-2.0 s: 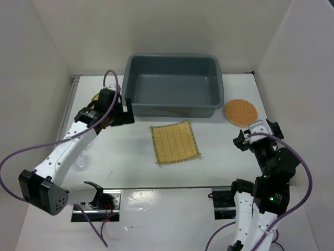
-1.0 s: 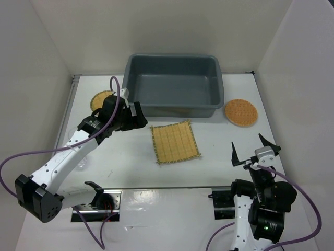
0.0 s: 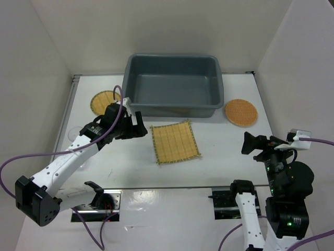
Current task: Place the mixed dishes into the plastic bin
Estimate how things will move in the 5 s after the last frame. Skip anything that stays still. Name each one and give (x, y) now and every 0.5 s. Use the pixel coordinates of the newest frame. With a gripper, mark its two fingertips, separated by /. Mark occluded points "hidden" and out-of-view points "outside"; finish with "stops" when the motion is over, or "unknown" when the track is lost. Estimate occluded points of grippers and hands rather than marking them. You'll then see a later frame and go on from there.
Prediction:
square bamboo tray: (175, 142) (175, 142) (175, 142) (175, 142) (175, 142) (173, 142) (174, 143) (177, 154) (186, 135) (182, 112) (174, 151)
robot's left gripper: (130, 133)/(147, 131) (140, 142)/(156, 140) (144, 148)/(159, 144) (143, 153)/(157, 148) (141, 158)/(152, 152) (157, 151)/(166, 146) (163, 153)/(169, 149) (166, 154)/(172, 152) (175, 133)/(180, 130) (177, 74)/(179, 71) (183, 68)/(183, 68)
robot's right gripper: (247, 131)/(270, 134) (235, 121)/(255, 124) (217, 123)/(233, 122) (198, 136)/(209, 134) (191, 144)/(200, 143) (186, 146)/(192, 146) (188, 152)/(189, 151) (193, 136)/(194, 135) (210, 125)/(212, 124) (218, 122)/(220, 122) (218, 124)/(221, 123)

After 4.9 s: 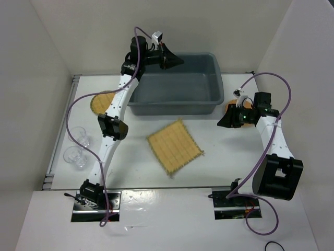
square bamboo tray: (175, 147) (170, 165) (169, 172) (169, 172) (169, 172) (169, 175) (169, 178) (167, 151) (178, 110) (185, 83) (184, 73)
robot's left gripper: (183, 61)/(183, 61) (181, 74)/(181, 74) (171, 86)/(177, 85) (140, 144)/(155, 138) (145, 167)/(159, 161) (154, 172)/(166, 165) (158, 172)/(170, 165) (139, 120)/(150, 116) (127, 135)/(138, 128) (126, 140)/(136, 132) (124, 140)/(133, 132)
robot's right gripper: (218, 124)/(221, 123) (216, 124)/(221, 124) (203, 137)/(210, 129) (196, 151)/(199, 144) (192, 157)/(196, 152) (185, 165)/(188, 162) (187, 167)/(187, 166) (187, 143)/(187, 143) (194, 105)/(194, 104) (200, 80)/(200, 80) (201, 72)/(202, 72)

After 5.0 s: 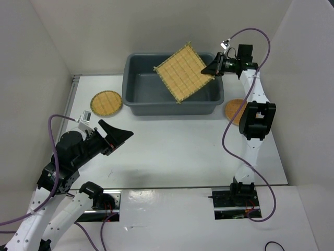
square bamboo tray: (184, 73) (192, 72) (189, 78) (189, 83) (188, 86) (188, 87) (188, 87) (188, 87) (185, 88) stops
round orange woven plate: (241, 112) (241, 112) (241, 112) (241, 112) (241, 112) (243, 112) (245, 114) (245, 115) (235, 112) (225, 109) (213, 75)
grey plastic bin: (173, 83) (173, 83) (173, 83) (173, 83) (174, 84) (174, 84) (174, 84) (174, 84) (170, 84) (166, 84) (166, 84)
robot's left gripper: (124, 140)/(132, 132) (126, 137)/(135, 128) (128, 135)/(137, 125) (125, 134)/(134, 124) (120, 125)/(136, 116) (125, 126)/(140, 118) (126, 131)/(141, 122) (125, 137)/(139, 127) (123, 141)/(137, 132) (122, 144)/(134, 133) (124, 143)/(137, 133)
robot's right gripper: (201, 72)/(201, 72) (205, 72)/(205, 73) (202, 79)/(202, 80) (201, 86)/(210, 91) (226, 84)/(241, 88) (239, 116)/(254, 120) (245, 114)/(260, 119) (249, 118)/(264, 123) (241, 114)/(250, 119) (234, 120)/(234, 120) (256, 94)/(256, 94)

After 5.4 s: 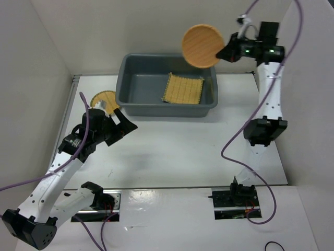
round orange woven plate: (203, 46) (181, 74) (181, 86) (183, 87) stops
round yellow bamboo plate: (106, 103) (106, 103) (106, 103) (106, 103) (106, 103) (108, 101) (111, 99) (111, 95) (99, 78) (138, 43) (176, 58)
robot's left gripper: (123, 135)/(136, 126) (118, 139)/(131, 129) (119, 141)/(133, 131) (108, 111)/(126, 105) (83, 102)/(95, 91) (95, 107)/(103, 97) (100, 108)/(106, 99) (106, 105)/(106, 105) (91, 87)/(91, 87) (113, 46)/(113, 46) (172, 68)/(172, 68)
robot's right gripper: (217, 56)/(217, 55) (188, 90)/(188, 90) (191, 89)/(195, 88) (194, 87)/(202, 85) (210, 71)/(224, 66) (221, 101)/(236, 94) (229, 106)/(245, 98) (230, 106)/(246, 98) (234, 108)/(250, 101) (249, 134)/(268, 131) (254, 132)/(274, 132)

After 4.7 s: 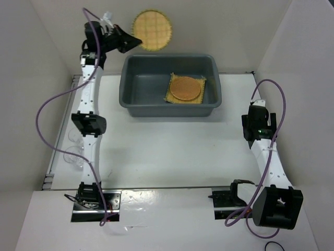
round yellow bamboo plate: (152, 30) (191, 75) (187, 87) (185, 88) stops
clear plastic cup: (79, 137) (79, 137) (79, 137) (79, 137) (79, 137) (79, 137) (79, 137) (85, 114) (101, 67) (143, 90) (145, 98)
robot's left gripper: (141, 41)/(141, 41) (180, 79)/(180, 79) (179, 91)/(179, 91) (168, 92)/(176, 82) (92, 78)/(109, 68) (82, 130)/(98, 121) (82, 132)/(97, 123) (87, 130)/(87, 130) (106, 42)/(106, 42) (149, 95)/(149, 95) (142, 96)/(157, 97)
robot's right gripper: (254, 132)/(273, 132) (254, 131)/(273, 132) (252, 131)/(271, 131) (250, 131)/(270, 131) (238, 135)/(257, 132) (231, 138)/(248, 133) stops

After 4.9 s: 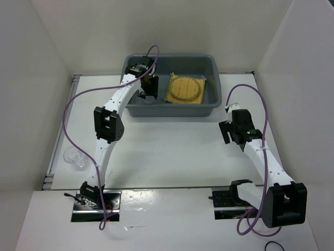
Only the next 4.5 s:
clear plastic cup: (75, 157) (75, 157) (75, 157) (73, 157) (72, 157) (72, 157) (72, 157) (76, 157) (95, 120) (116, 73)
robot's left gripper: (145, 98)/(155, 98) (109, 73)/(129, 69) (79, 150)/(93, 137) (86, 157)/(95, 145) (84, 133)/(95, 121) (69, 148)/(78, 130) (68, 156)/(76, 139) (78, 150)/(79, 148) (75, 105)/(75, 105) (120, 65)/(120, 65)
robot's right gripper: (230, 137)/(247, 132) (228, 137)/(245, 131) (222, 139)/(238, 131) (222, 139)/(238, 131) (222, 139)/(239, 131) (223, 139)/(239, 131) stops

